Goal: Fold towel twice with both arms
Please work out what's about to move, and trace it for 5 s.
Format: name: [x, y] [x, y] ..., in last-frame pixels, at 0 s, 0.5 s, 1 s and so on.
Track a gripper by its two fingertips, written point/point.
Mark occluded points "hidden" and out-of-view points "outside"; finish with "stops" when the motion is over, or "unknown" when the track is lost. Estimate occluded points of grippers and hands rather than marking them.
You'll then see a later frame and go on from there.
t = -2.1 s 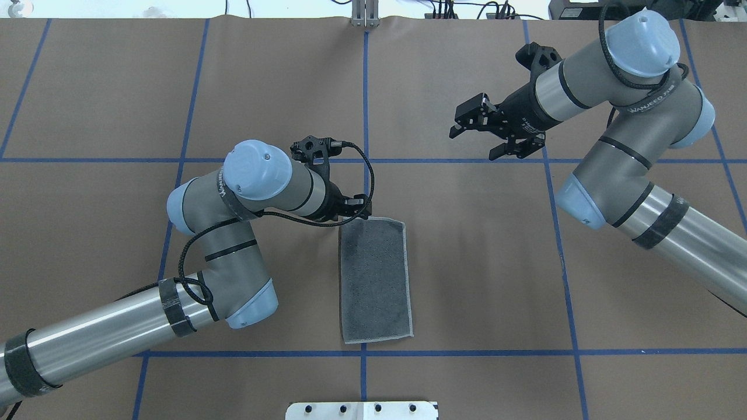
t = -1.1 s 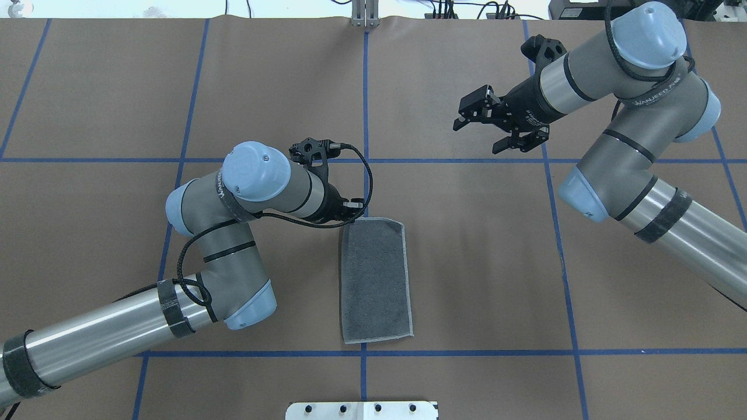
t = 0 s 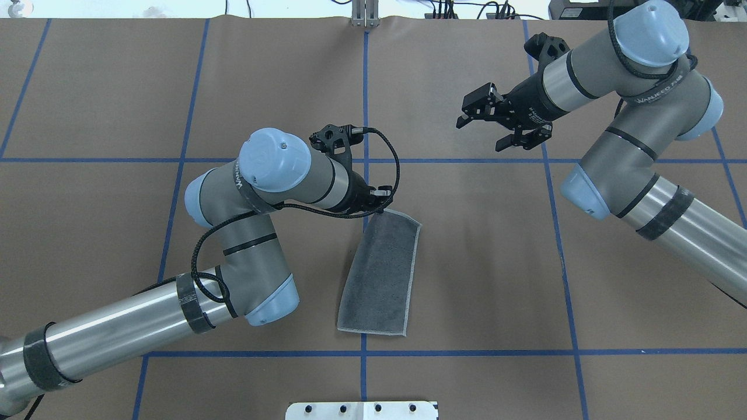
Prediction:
grey and pink towel: [381, 273] [383, 235] [381, 210] [379, 197] [376, 191] stops
robot's left gripper: [383, 206]/[384, 206] [384, 173]/[385, 173] [372, 144]/[372, 144] [362, 136]/[363, 136] [355, 130]/[356, 130] [335, 117]/[369, 109] [340, 134]/[378, 114] [334, 180]/[365, 147] [341, 225]/[371, 194] [346, 244]/[377, 215] [345, 249]/[375, 221]

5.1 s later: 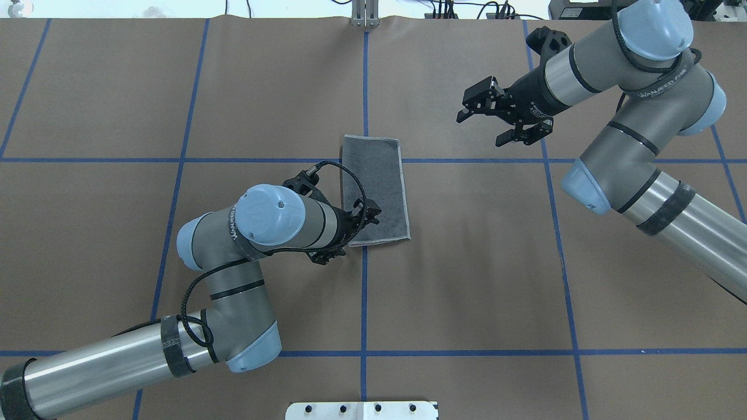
grey and pink towel: [375, 191] [375, 191] [375, 191] [373, 184] [371, 176] [369, 167] [368, 161] [368, 158] stops
robot's left gripper: [344, 250]/[375, 221] [348, 247]/[372, 225] [361, 239]/[367, 233] [368, 221]/[369, 220] [356, 185]/[357, 185] [363, 151]/[363, 150] [358, 133]/[359, 132] [365, 130]/[365, 129] [360, 127]/[363, 121] [338, 117]/[360, 82] [283, 116]/[309, 82]
robot's right gripper: [459, 120]/[495, 142] [460, 119]/[496, 141] [461, 118]/[497, 140] [464, 116]/[499, 138] [465, 115]/[500, 138] [465, 116]/[501, 138] [466, 116]/[501, 138] [466, 116]/[502, 139] [466, 116]/[502, 139] [462, 113]/[497, 136] [433, 101]/[469, 123]

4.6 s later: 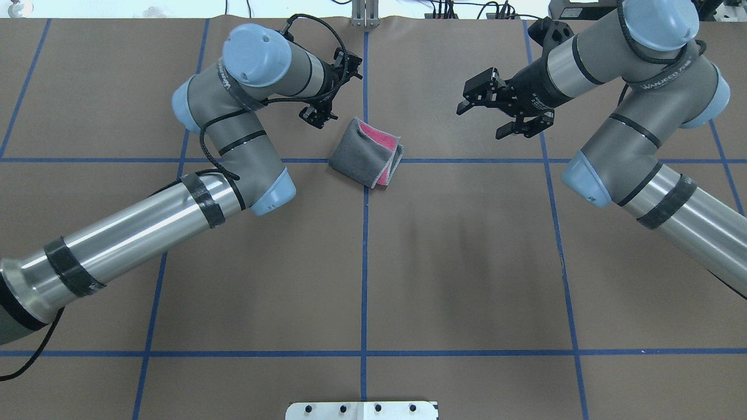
robot's left gripper: [335, 116]/[357, 80] [273, 118]/[299, 84] [198, 107]/[227, 76] [171, 99]/[201, 68] stops
robot's right gripper: [460, 112]/[495, 134] [427, 99]/[464, 122] [387, 121]/[409, 132] [360, 141]/[360, 141] [354, 143]/[354, 143] [342, 149]/[342, 149] [338, 149]/[338, 149] [345, 150]/[345, 150] [348, 150]/[348, 150] [341, 144]/[342, 144] [340, 113]/[368, 124]

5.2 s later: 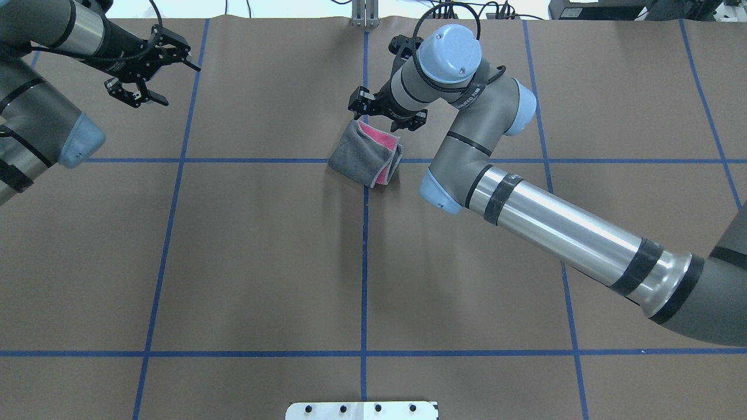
robot's right gripper: [357, 116]/[389, 127] [375, 126]/[404, 133] [376, 140]/[401, 143] [380, 144]/[404, 147] [381, 145]/[400, 147] [381, 147]/[399, 148] [381, 148]/[396, 148] [386, 147]/[391, 147] [392, 137]/[392, 137] [393, 132]/[393, 132] [380, 138]/[382, 138]

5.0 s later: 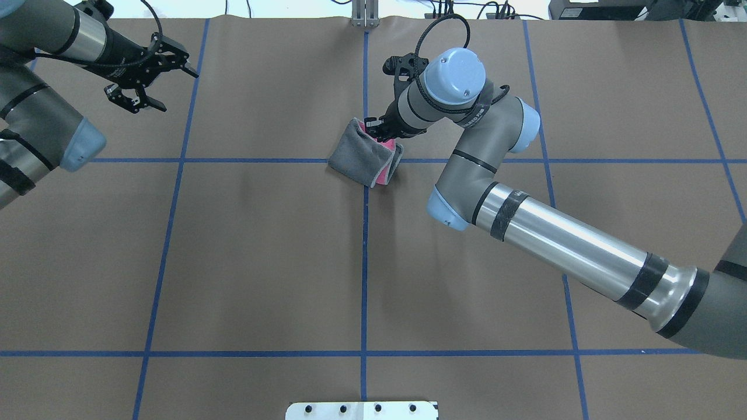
robot's left gripper: [167, 108]/[196, 78] [166, 108]/[196, 77] [167, 107]/[196, 77] [167, 108]/[196, 77] [167, 107]/[196, 77] [166, 108]/[196, 77] [167, 108]/[196, 77] [167, 108]/[196, 77] [166, 102]/[195, 72] [111, 70]/[144, 48] [8, 41]/[48, 32]
robot's right gripper: [381, 138]/[382, 138] [370, 141]/[391, 141] [371, 145]/[391, 144] [373, 147]/[393, 146] [378, 147]/[388, 147] [385, 142]/[385, 142] [389, 132]/[389, 132] [387, 131]/[395, 130] [391, 108]/[426, 109] [474, 61]/[511, 64] [583, 38]/[625, 35]

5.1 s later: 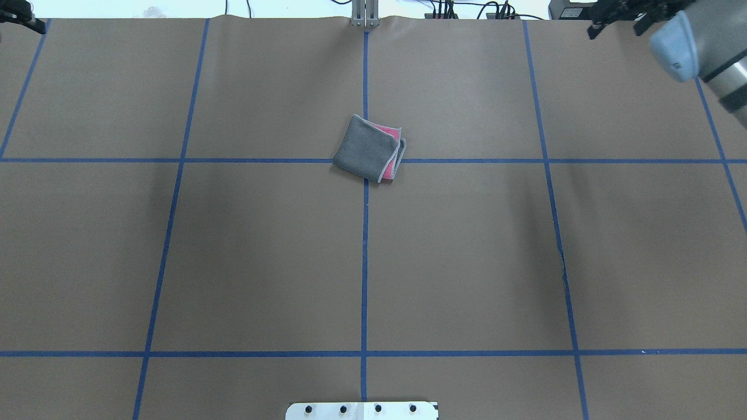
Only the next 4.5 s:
robot's left gripper: outside/[26, 31] outside outside outside outside outside outside outside outside outside
robot's right gripper: [608, 38]/[652, 34] [690, 58]/[738, 56] outside outside outside outside outside stops

